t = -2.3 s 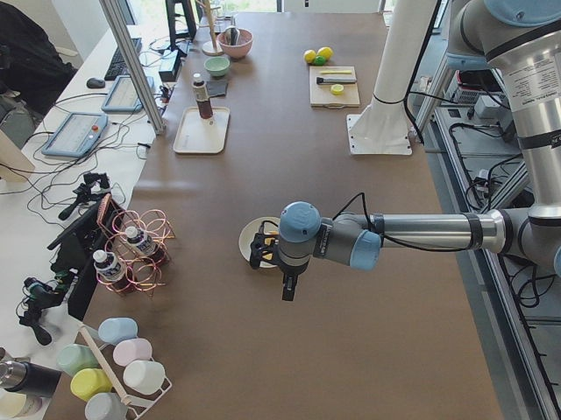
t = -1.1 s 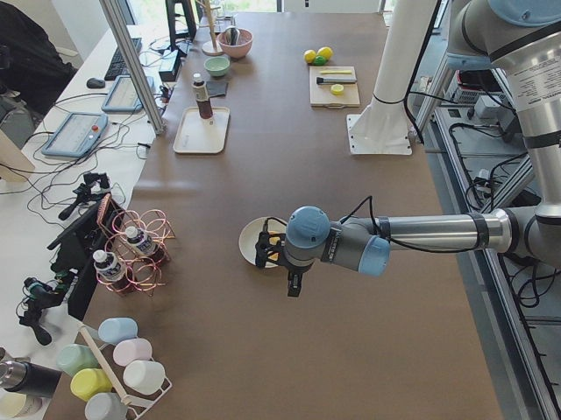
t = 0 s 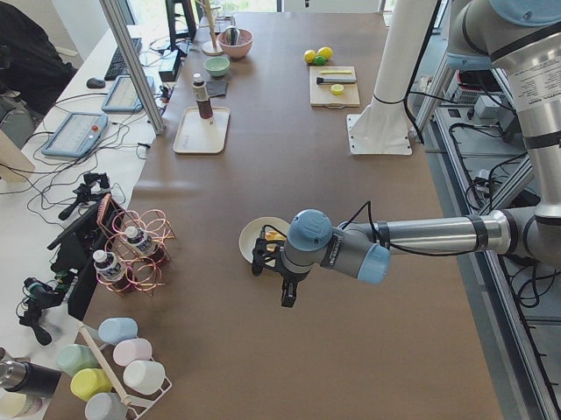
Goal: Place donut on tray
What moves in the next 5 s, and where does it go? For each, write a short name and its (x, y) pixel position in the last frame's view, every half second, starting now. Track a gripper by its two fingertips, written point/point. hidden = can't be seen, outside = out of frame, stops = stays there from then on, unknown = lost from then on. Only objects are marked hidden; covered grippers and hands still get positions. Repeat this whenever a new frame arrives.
round cream plate: (266, 242) (266, 242) (266, 242) (266, 242) (266, 242) (266, 242) (266, 242) (262, 236) (244, 209) (226, 183) (210, 159)
black robot gripper: (287, 306)/(288, 302) (273, 301)/(274, 297) (260, 296)/(261, 291) (247, 290)/(249, 286) (248, 286)/(250, 281) (248, 281)/(250, 277) (249, 277)/(252, 273) (248, 267)/(251, 263) (239, 236)/(241, 232) (230, 205)/(231, 202) (222, 177)/(222, 174)

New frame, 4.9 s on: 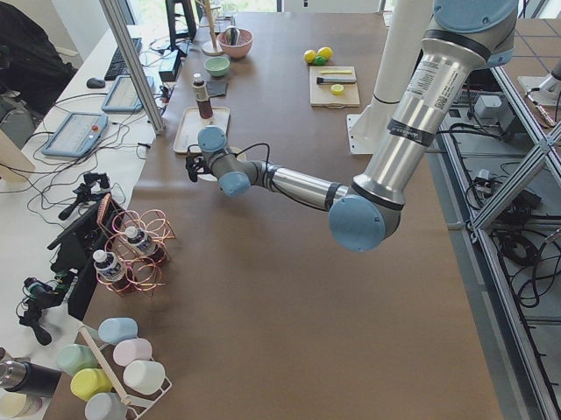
round cream plate: (213, 165) (202, 145) (199, 136) (196, 129) (197, 130) stops
yellow glazed donut: hidden (206, 144) (204, 137) (202, 130) stops
black robot gripper: (224, 184)/(224, 180) (218, 162)/(217, 159) (217, 152)/(216, 149) (217, 143)/(215, 140) (217, 147)/(215, 144) (218, 151)/(215, 149) (220, 159)/(217, 157) (224, 178)/(223, 175) (232, 222)/(232, 218) (240, 266)/(241, 262) (247, 310)/(249, 305)

